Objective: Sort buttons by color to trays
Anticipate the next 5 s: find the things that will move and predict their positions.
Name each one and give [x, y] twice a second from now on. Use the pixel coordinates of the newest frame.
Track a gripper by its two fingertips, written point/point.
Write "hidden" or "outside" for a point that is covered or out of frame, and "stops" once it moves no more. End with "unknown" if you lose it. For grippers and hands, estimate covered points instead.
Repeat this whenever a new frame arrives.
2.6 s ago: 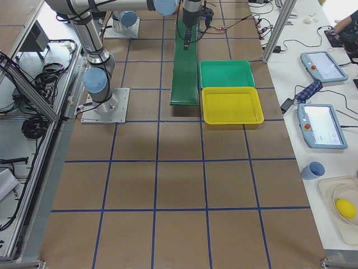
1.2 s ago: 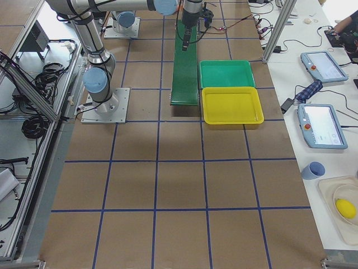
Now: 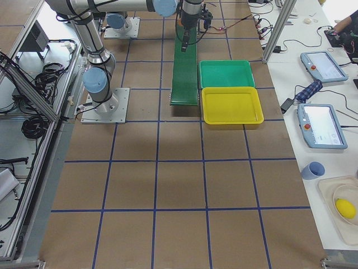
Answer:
orange cylinder: [182, 22] hidden hidden hidden [184, 27] [184, 28] [184, 29] [184, 31] [185, 33] [185, 34] [185, 36]
left gripper: [184, 47]/[183, 52] [184, 47]/[183, 52] [184, 47]/[184, 52] [185, 47]/[184, 51] [185, 47]/[184, 51] [187, 47]/[186, 51] [188, 48]/[189, 53] [189, 51]/[190, 56] [190, 54]/[191, 60] stops

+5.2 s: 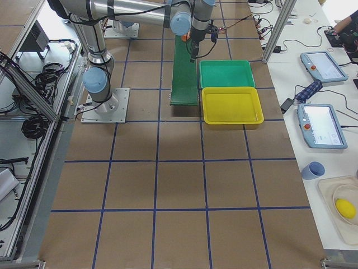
left gripper: [190, 56]/[192, 62] [186, 60]/[192, 67] [183, 63]/[192, 72] [180, 67]/[192, 75] [179, 71]/[193, 78] [179, 75]/[194, 80] [179, 80]/[195, 83] stops
right gripper: outside outside [182, 16]/[192, 17] [182, 18]/[192, 18] [181, 19]/[192, 19] outside outside outside outside [201, 10]/[208, 10] [201, 10]/[207, 11]

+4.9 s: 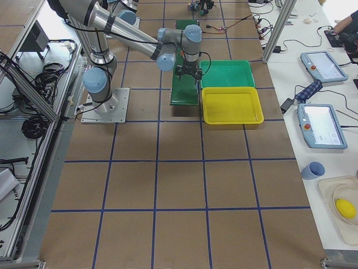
orange cylinder: hidden hidden hidden [184, 57] hidden hidden hidden hidden hidden [183, 69] [183, 71]
green button: [202, 12] [200, 10] [198, 8] [194, 9] [189, 17] [189, 20] [189, 22] [190, 24] [190, 25] hidden hidden
left gripper: [180, 80]/[195, 84] [179, 80]/[195, 84] [179, 81]/[195, 84] [179, 80]/[195, 84] [178, 79]/[194, 82] [177, 79]/[194, 82] [177, 80]/[193, 82] [176, 80]/[192, 82] [176, 78]/[191, 82] [176, 76]/[190, 80] [176, 73]/[189, 78]
right gripper: [201, 11]/[207, 11] [199, 9]/[205, 9] [196, 7]/[202, 8] [193, 7]/[199, 8] [188, 15]/[193, 16] [187, 13]/[195, 14] [188, 9]/[197, 10] [188, 7]/[199, 8] outside outside outside

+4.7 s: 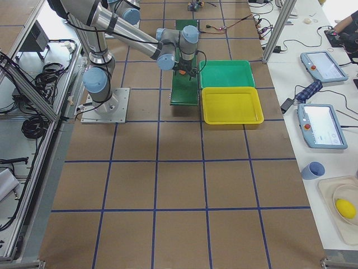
orange cylinder: [183, 69] [183, 71] [183, 73] [183, 74] [183, 76] [183, 77] [183, 79] [183, 81] [183, 82] [183, 84] [183, 86]
left gripper: [176, 75]/[190, 80] [176, 72]/[189, 78] [176, 72]/[189, 78] [175, 73]/[190, 78] [175, 74]/[190, 77] [175, 75]/[191, 78] [175, 76]/[192, 78] [176, 74]/[192, 76] [177, 73]/[193, 74] stops
right gripper: outside outside outside outside [193, 4]/[201, 4] [193, 5]/[200, 6] [192, 7]/[198, 8] [192, 8]/[198, 9] [192, 10]/[196, 11] [190, 14]/[193, 15] [190, 15]/[192, 17]

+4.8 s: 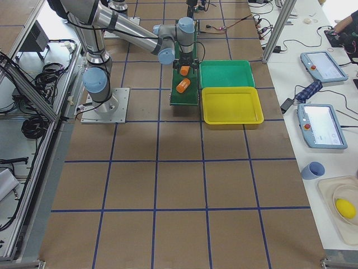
orange cylinder: [183, 85] [183, 87] [183, 89] [183, 91] [183, 94] [183, 96] [183, 104] [183, 111] [178, 118] [171, 126] [167, 130]
orange cylinder: [185, 69] [185, 71] [185, 72] [185, 74] [185, 76] [185, 77] [185, 79] [185, 81] [185, 83] stops
right gripper: [189, 16]/[191, 18] [191, 13]/[193, 15] [192, 11]/[195, 13] [195, 9]/[198, 10] [198, 7]/[201, 9] [201, 6]/[204, 7] [201, 5]/[204, 6] [201, 4]/[204, 5] outside outside outside

